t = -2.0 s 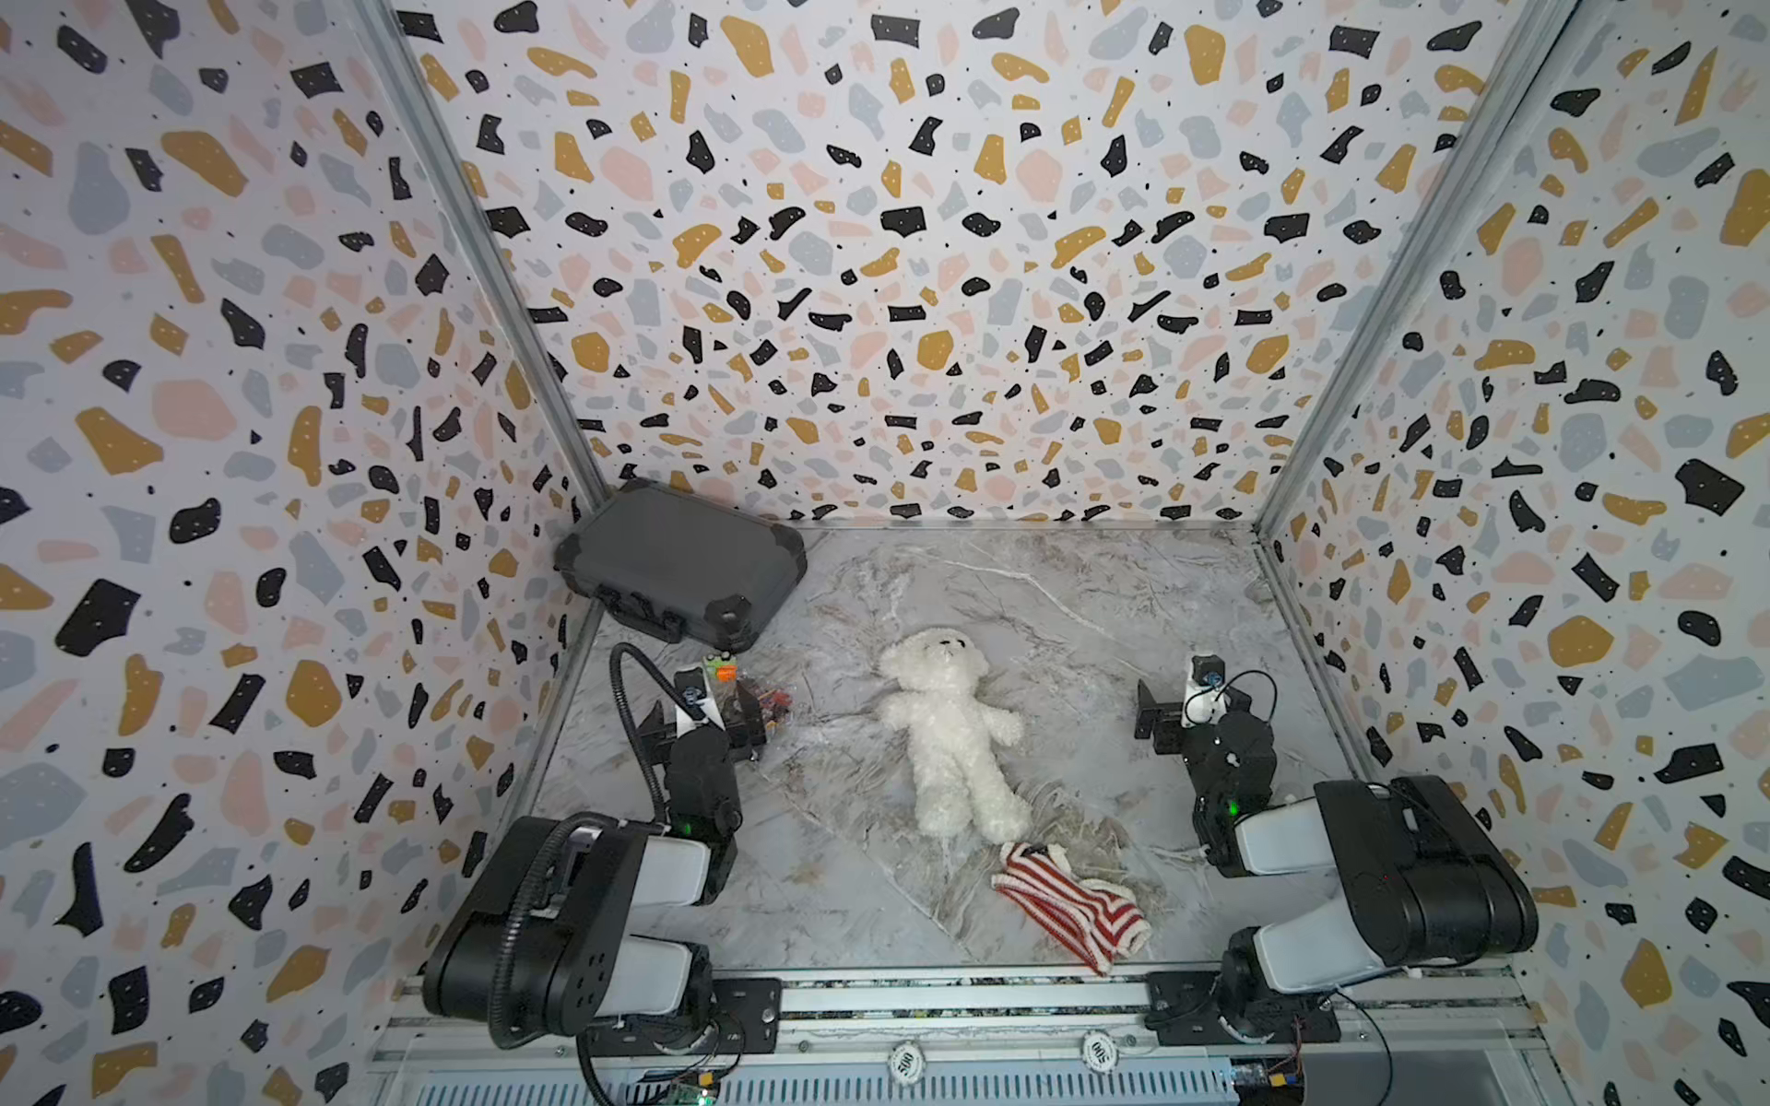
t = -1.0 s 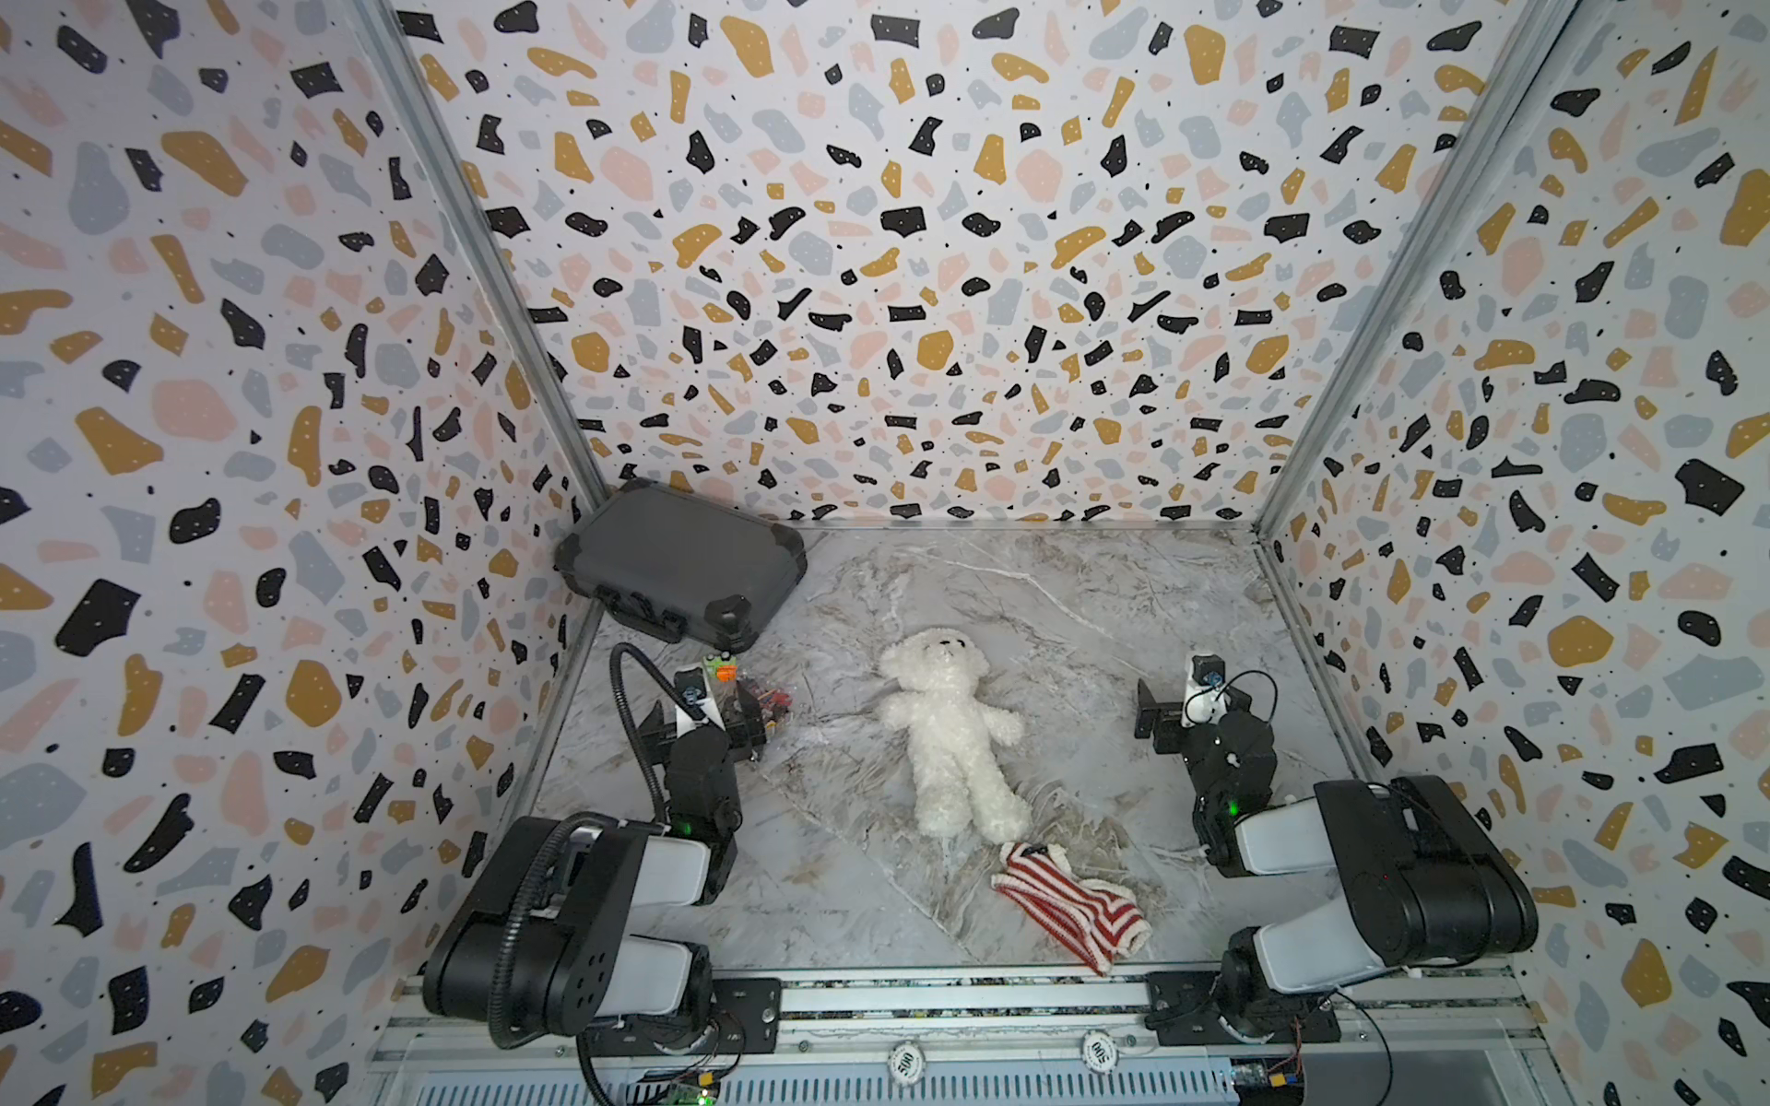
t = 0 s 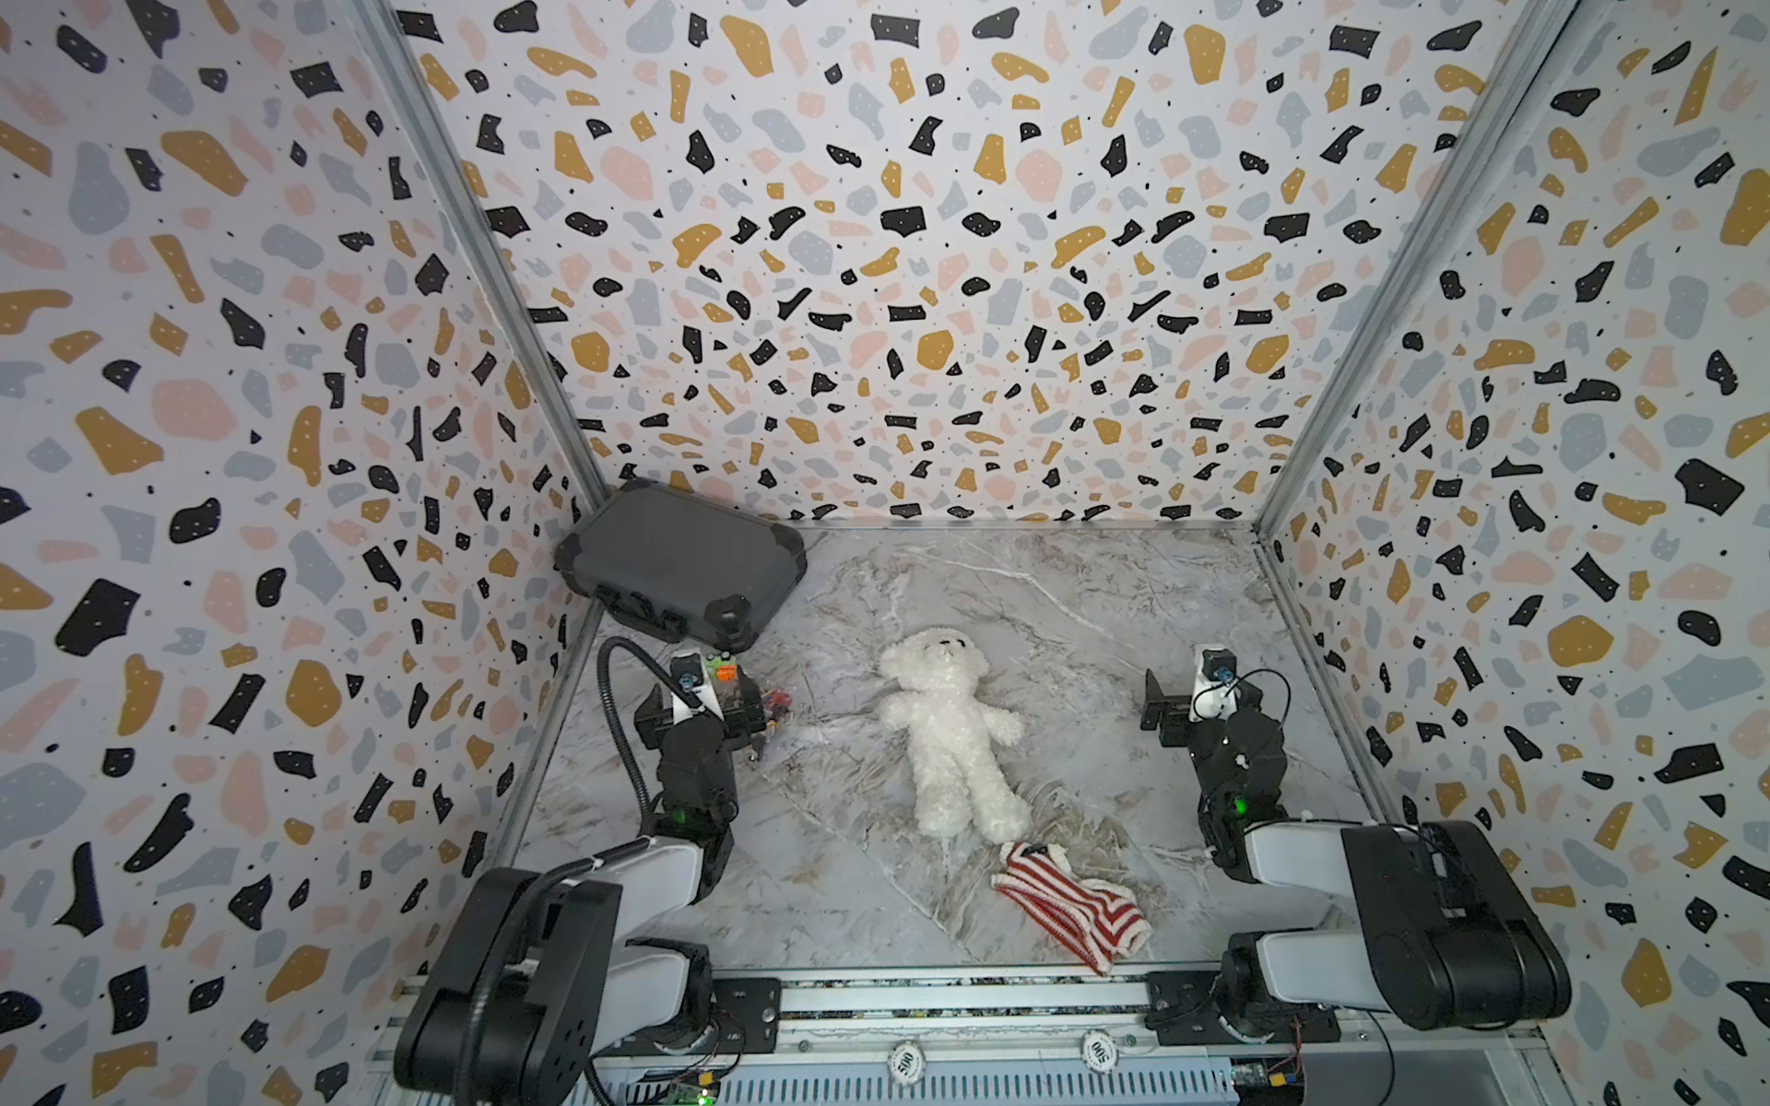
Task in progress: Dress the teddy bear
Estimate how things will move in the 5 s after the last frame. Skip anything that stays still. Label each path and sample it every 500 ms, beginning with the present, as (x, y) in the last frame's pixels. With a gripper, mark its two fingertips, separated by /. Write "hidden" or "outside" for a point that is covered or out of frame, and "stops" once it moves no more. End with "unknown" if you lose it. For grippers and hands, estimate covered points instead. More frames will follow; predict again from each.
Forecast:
white teddy bear: (951, 733) (951, 733) (951, 733) (951, 733) (950, 733) (949, 733) (938, 733) (921, 741) (913, 739) (904, 737) (896, 735)
robot's left gripper: (661, 686)/(736, 672) (688, 639)/(760, 618) (842, 721)/(912, 724) (902, 764)/(966, 775) (906, 770)/(954, 777) (907, 781)/(941, 788) (886, 771)/(897, 773) (846, 758)/(897, 771) (878, 738)/(936, 750) (890, 749)/(919, 755) (887, 747)/(889, 747)
robot's right gripper: (1151, 672)/(1221, 671) (1142, 620)/(1212, 629) (1054, 729)/(1109, 718) (1041, 773)/(1091, 756) (1034, 790)/(1083, 771) (1030, 796)/(1081, 777) (1029, 795)/(1081, 776) (1027, 788)/(1079, 768) (1024, 800)/(1076, 777) (1017, 828)/(1068, 800) (1017, 869)/(1069, 842)

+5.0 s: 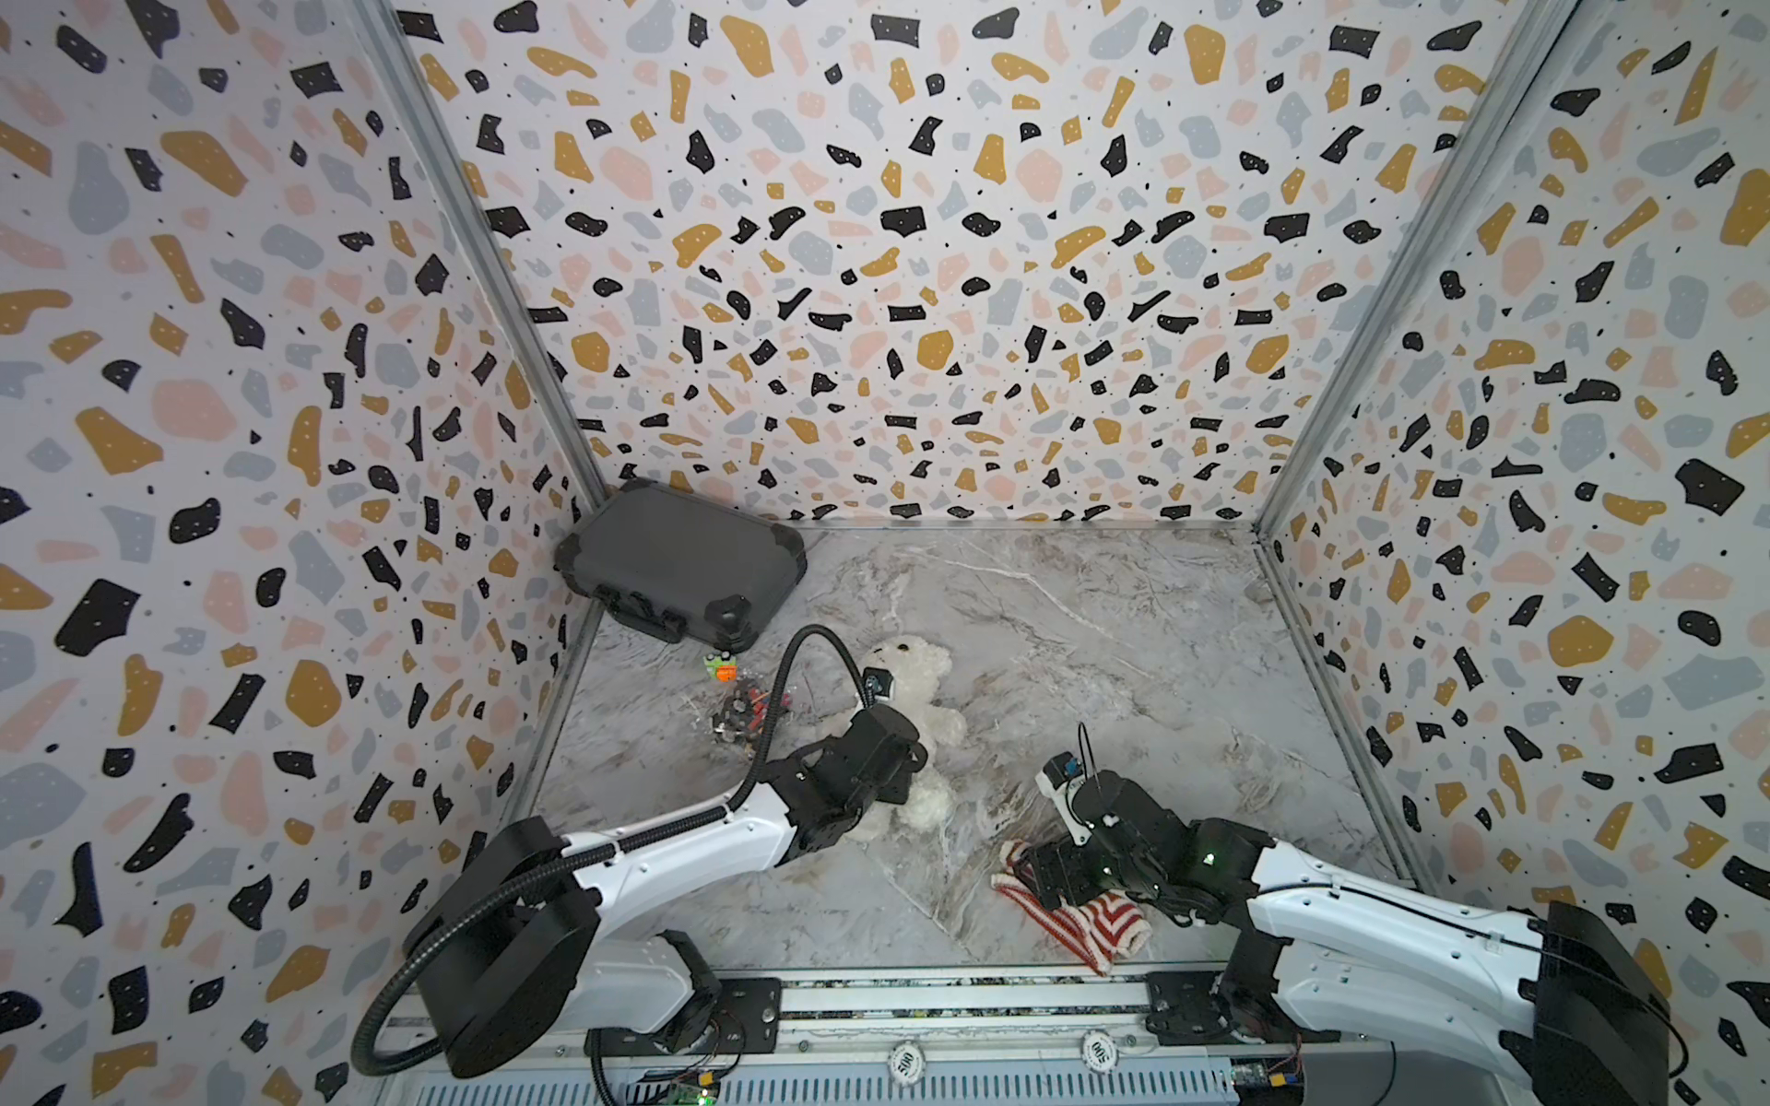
white teddy bear: (896, 735) (894, 735) (891, 742) (899, 759) (906, 776) (905, 782) (904, 782) (904, 782) (904, 782) (904, 782) (892, 767)
red and white striped sweater: (1070, 904) (1068, 902) (1063, 886) (1051, 811) (1044, 785) stops
robot's left gripper: (887, 747)/(889, 747) (883, 744)/(885, 744) (878, 752)/(880, 752) (885, 761)/(887, 761) (878, 782)/(900, 791) (864, 765)/(927, 782) (863, 738)/(930, 752) (878, 730)/(939, 746) (871, 757)/(933, 775) (892, 774)/(919, 782) (886, 772)/(893, 774)
robot's right gripper: (1017, 869)/(1069, 842) (1028, 867)/(1059, 854) (1034, 851)/(1042, 848) (1028, 774)/(1035, 772) (1009, 750)/(1017, 746) (1010, 751)/(1039, 737) (1016, 752)/(1058, 732) (1020, 770)/(1069, 748) (1019, 775)/(1066, 753) (1022, 781)/(1064, 760) (1017, 801)/(1050, 781)

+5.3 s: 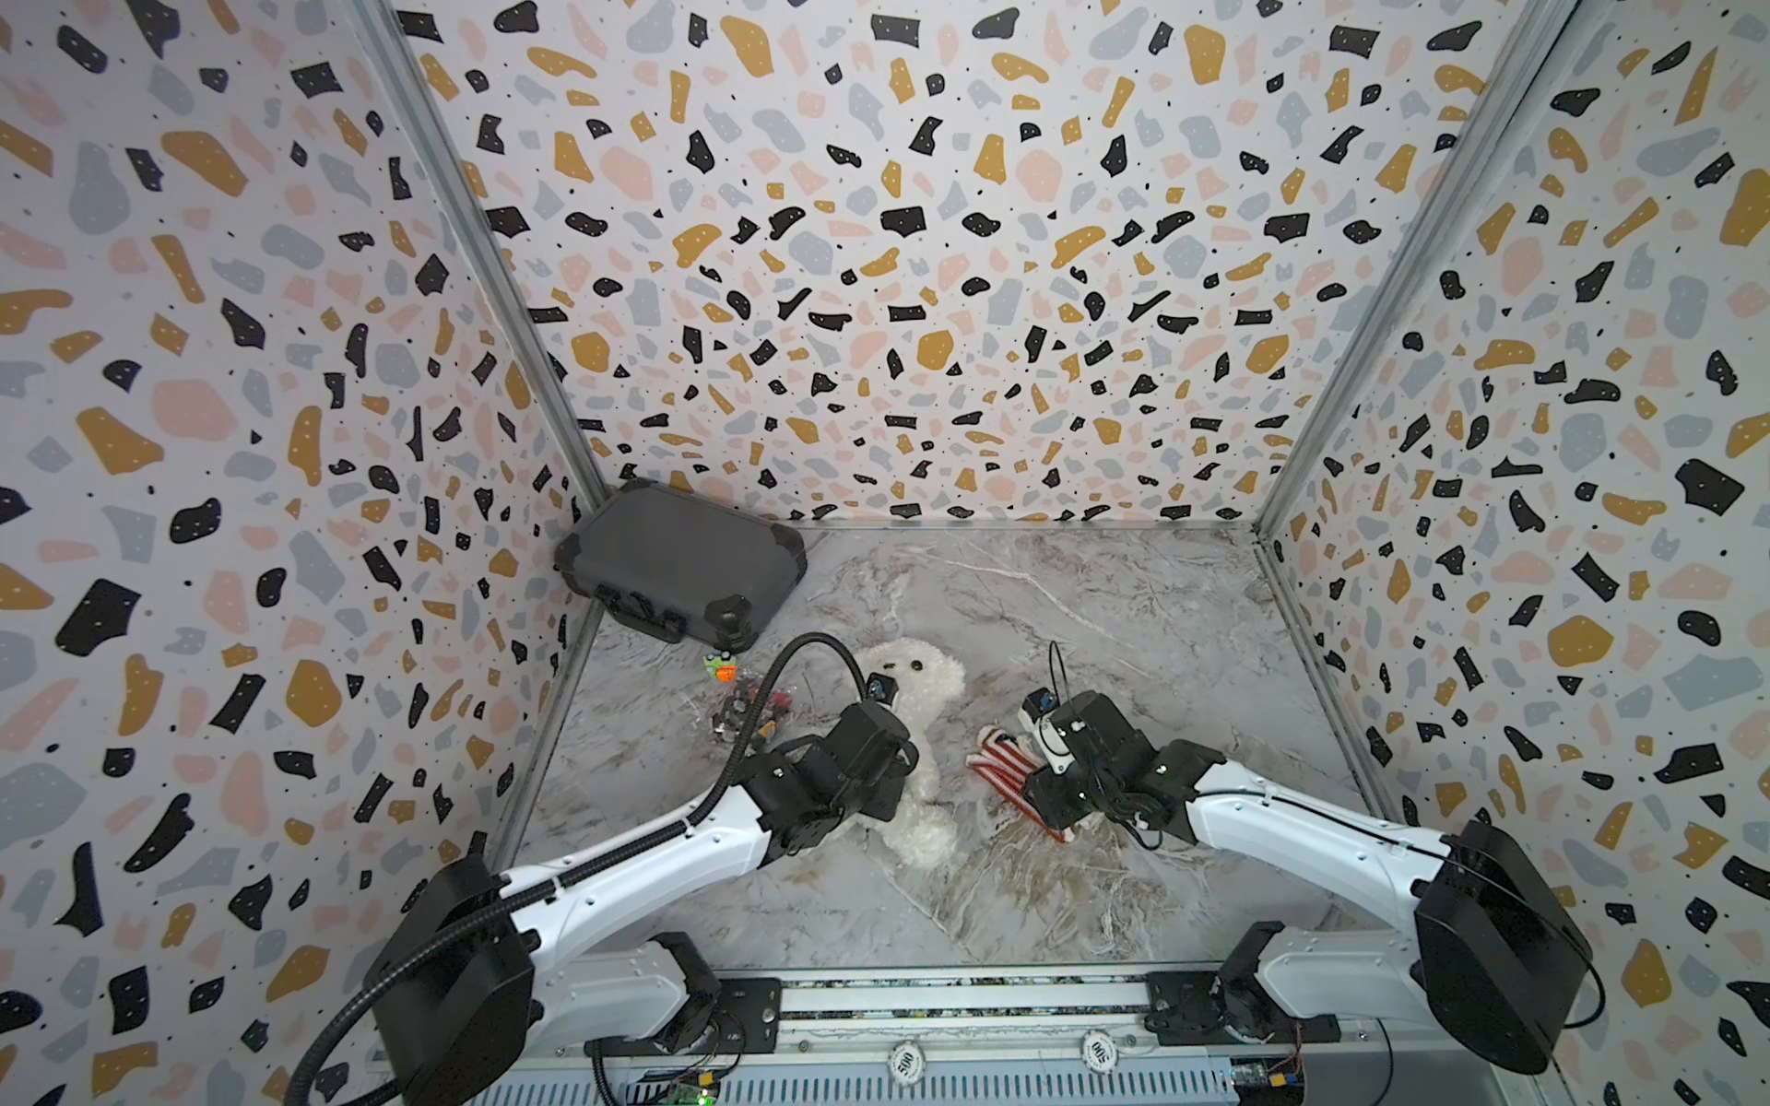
white teddy bear: (885, 758) (874, 755) (872, 766) (871, 769) (891, 789) (933, 821) (959, 843) (960, 849) (979, 877) stops
red and white striped sweater: (1032, 782) (1032, 782) (1029, 780) (1029, 780) (1033, 771) (1031, 753) (1021, 737) (1004, 724) (1012, 735) (1007, 719) (1016, 731)
robot's left gripper: (880, 763)/(886, 765) (869, 760)/(875, 763) (868, 774)/(873, 776) (868, 778)/(874, 780) (877, 783)/(883, 785) (922, 824)/(927, 827) (941, 860)/(945, 864) (938, 861)/(942, 865) (955, 871)/(959, 877) (948, 857)/(952, 863) (956, 883)/(960, 888)
robot's right gripper: (1024, 794)/(1052, 778) (1024, 794)/(1050, 779) (1028, 793)/(1047, 781) (1029, 791)/(1046, 781) (1038, 766)/(1040, 765) (1033, 722)/(1035, 721) (1028, 717)/(1028, 716) (1009, 722)/(1010, 720) (1010, 714)/(1011, 713) (1021, 712)/(1022, 711) (1026, 709)/(1027, 708)

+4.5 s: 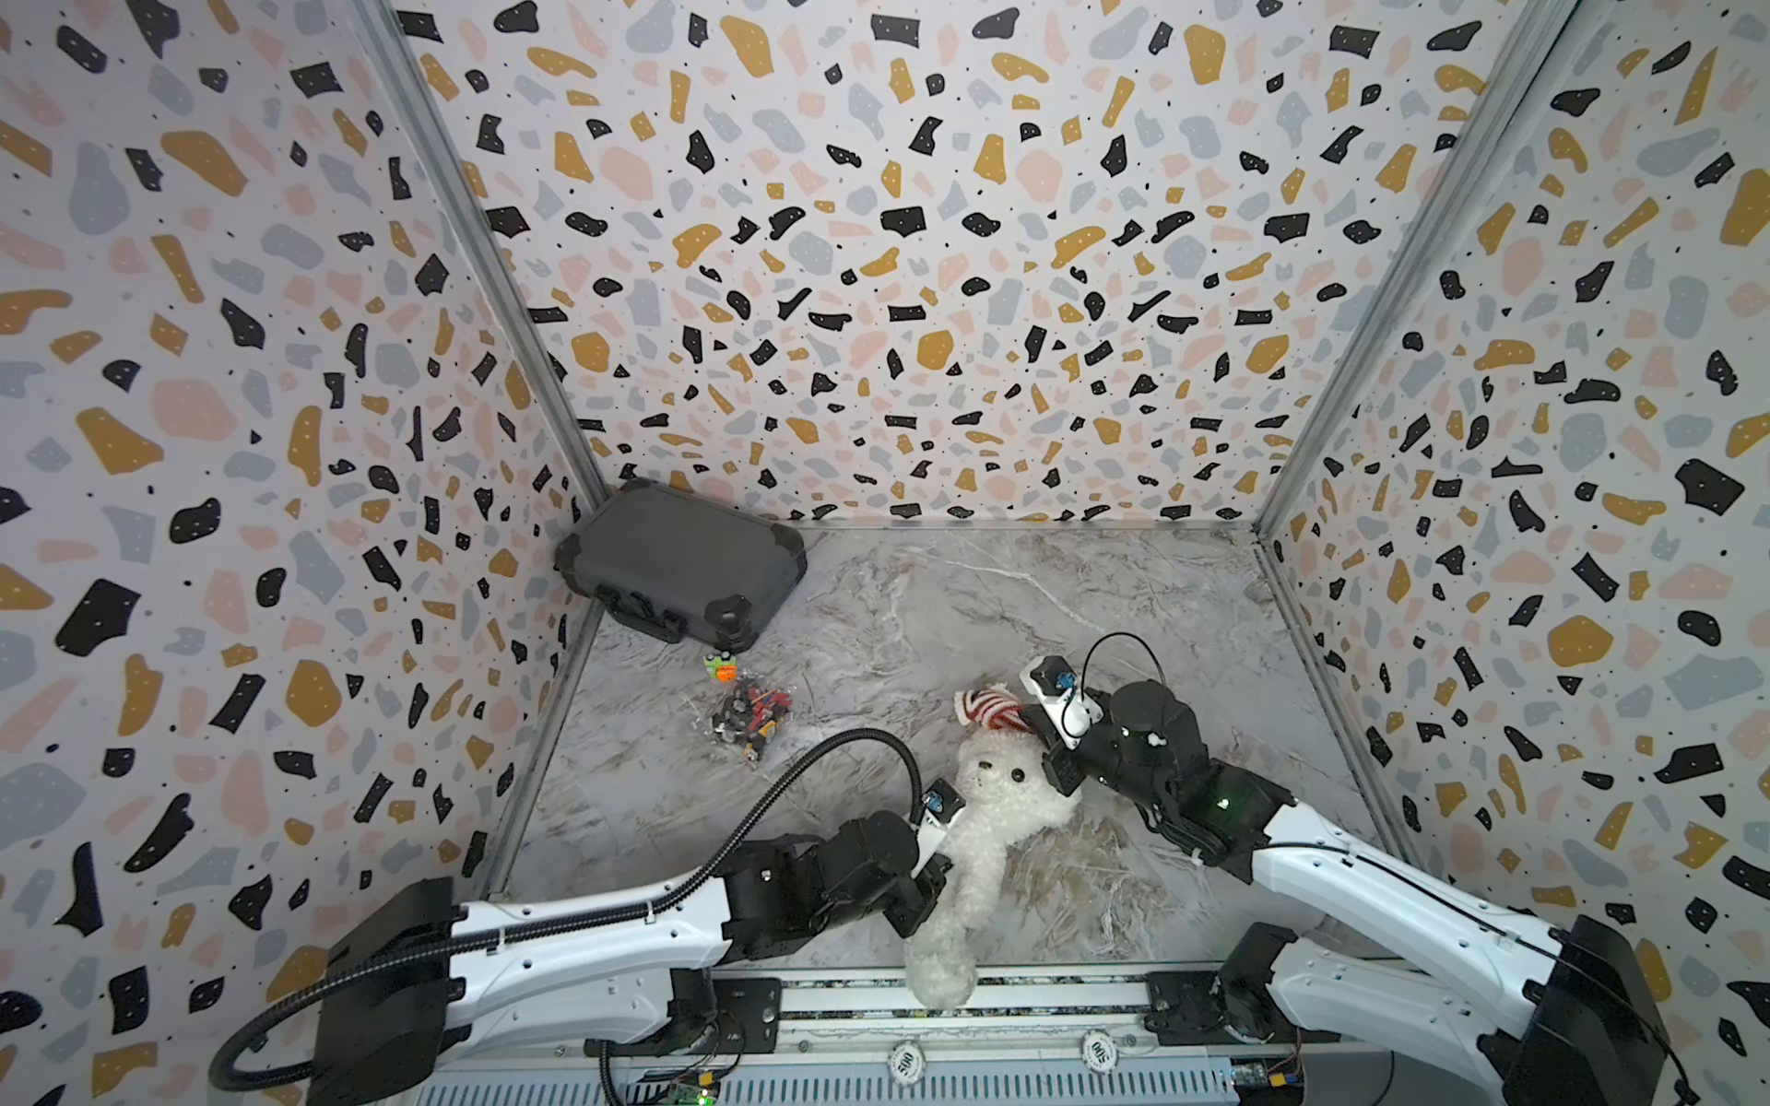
white teddy bear: (971, 854) (972, 868) (973, 882) (968, 866) (968, 855) (964, 845) (954, 835) (942, 798) (923, 768) (906, 746) (902, 737)
red and white striped sweater: (1007, 719) (1016, 731) (1026, 744) (1016, 743) (1010, 738) (1002, 732) (990, 722) (982, 668) (986, 637) (967, 622) (951, 617)
robot's left gripper: (948, 857)/(952, 863) (956, 883)/(960, 888) (944, 885)/(948, 890) (943, 893)/(947, 899) (958, 883)/(962, 889) (945, 854)/(949, 858) (927, 831)/(932, 835) (921, 788)/(926, 792) (926, 750)/(931, 754) (901, 740)/(907, 743) (888, 734)/(894, 737)
robot's right gripper: (1021, 712)/(1022, 711) (1026, 709)/(1027, 708) (1042, 715)/(1044, 714) (1037, 735)/(1038, 734) (1035, 744)/(1036, 743) (1024, 756)/(1024, 755) (1001, 760)/(1002, 759) (977, 730)/(979, 727) (968, 697)/(975, 688) (975, 734)/(992, 705) (997, 632)/(1019, 605)

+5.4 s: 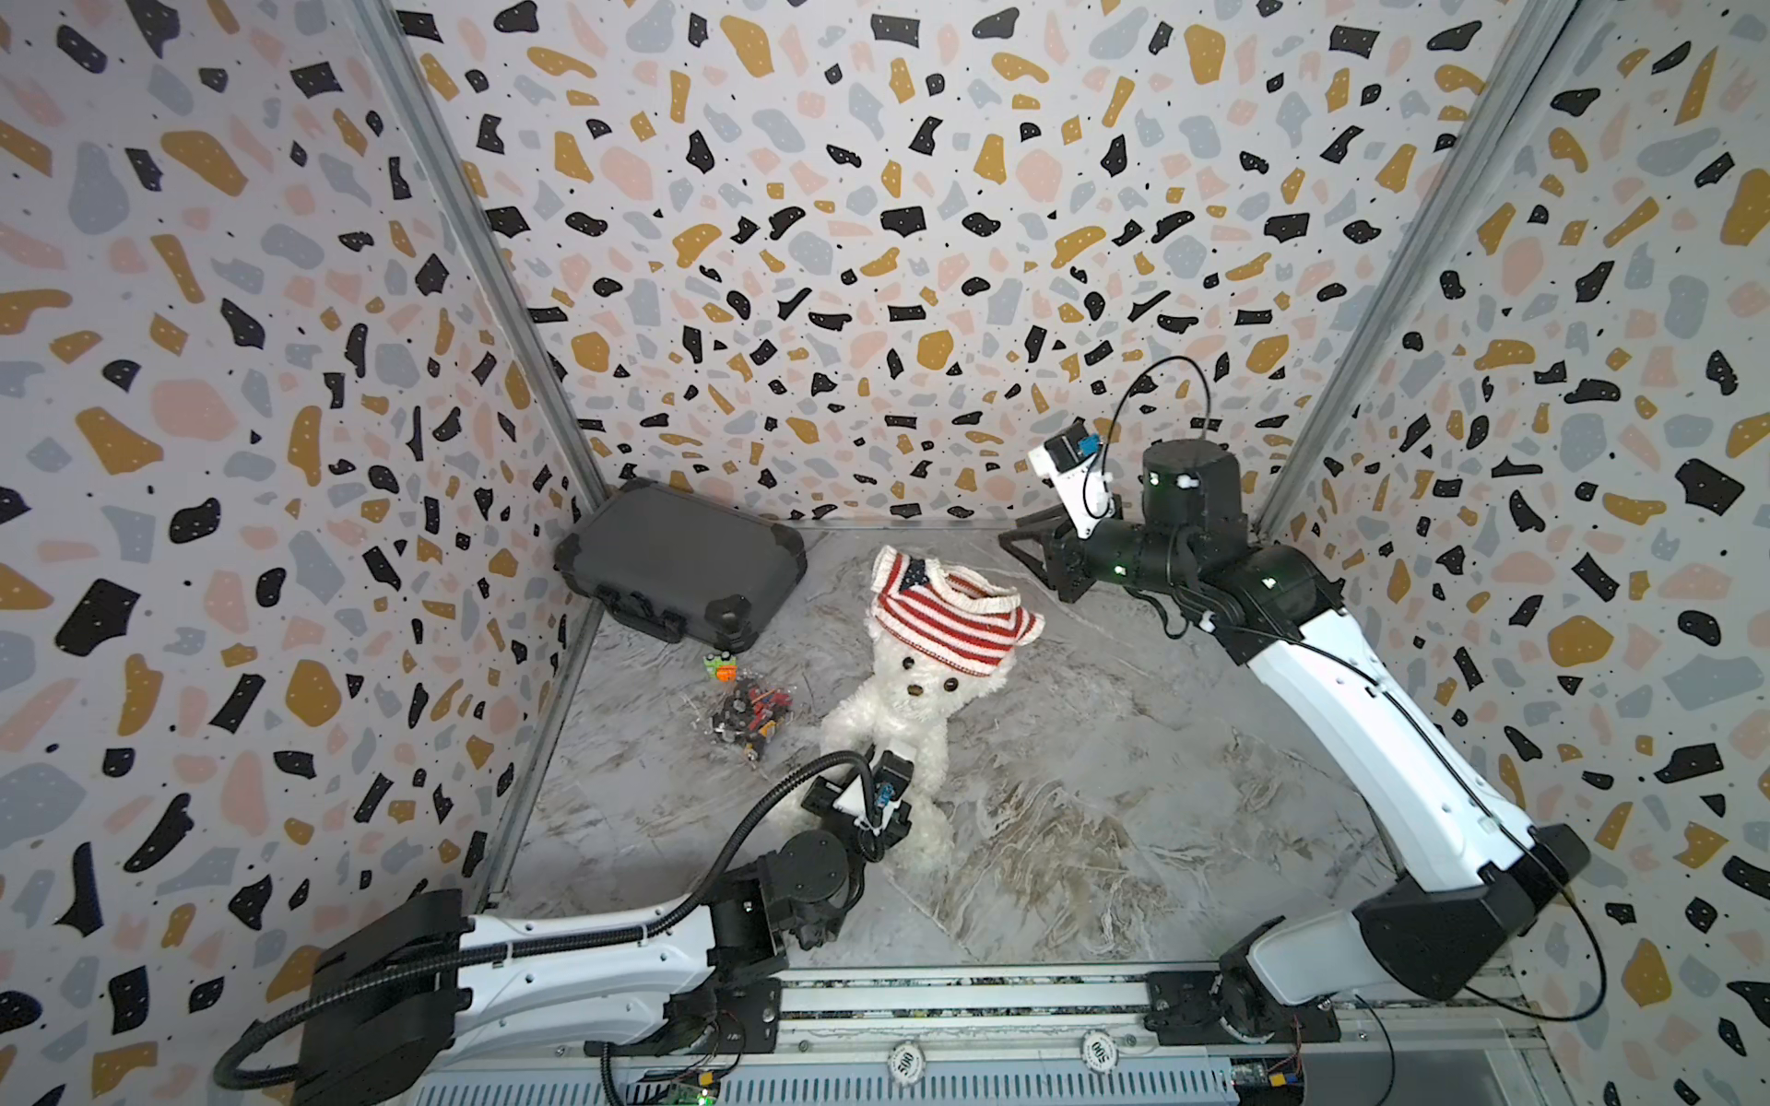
red and white striped sweater: (951, 617) (951, 620) (949, 634) (952, 638) (960, 626) (959, 630) (957, 643) (967, 651) (977, 651) (973, 658) (962, 672)
robot's right gripper: (998, 541)/(1014, 527) (955, 596)/(964, 582) (946, 633)/(957, 615) (962, 651)/(976, 629) (1002, 599)/(1018, 582) (967, 612)/(977, 599) (955, 647)/(970, 625) (955, 674)/(969, 654) (977, 648)/(987, 637) (971, 658)/(983, 645) (952, 684)/(960, 671)

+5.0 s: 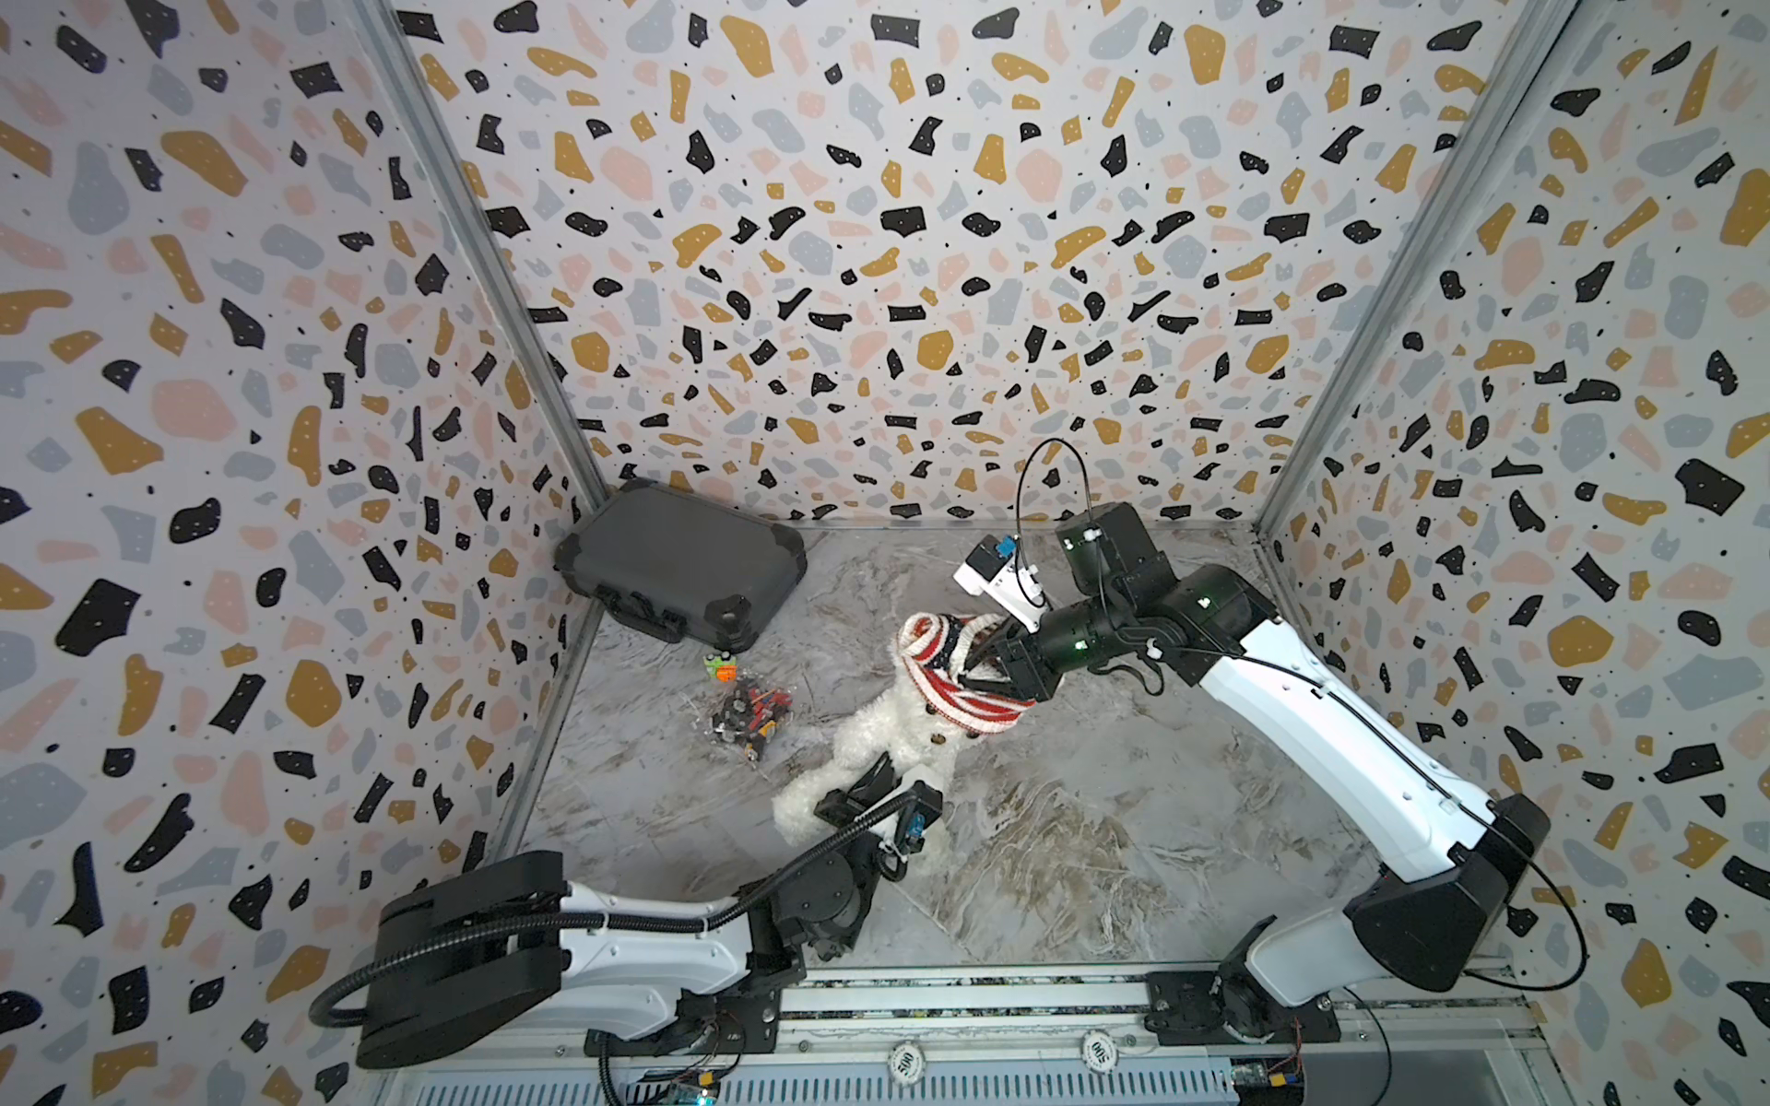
white teddy bear: (896, 755) (899, 758) (903, 736) (907, 719) stops
red and white striped sweater: (962, 672) (968, 683) (977, 686) (985, 691) (984, 703) (981, 709) (979, 711) (979, 714) (978, 722) stops
robot's left gripper: (901, 745)/(906, 748) (906, 746)/(911, 749) (903, 725)/(964, 760) (906, 721)/(939, 731) (933, 719)/(950, 724) (937, 702)/(946, 705) (932, 705)/(932, 705) (920, 726)/(920, 726) (941, 736)/(941, 736) stops
robot's right gripper: (952, 684)/(960, 671) (963, 691)/(965, 687) (990, 666)/(992, 663) (983, 696)/(986, 692) (979, 706)/(982, 703) (977, 711)/(979, 707) (982, 711)/(984, 708) (987, 711)/(989, 707) (980, 725)/(985, 716) (976, 731)/(983, 719) (977, 731)/(978, 730)

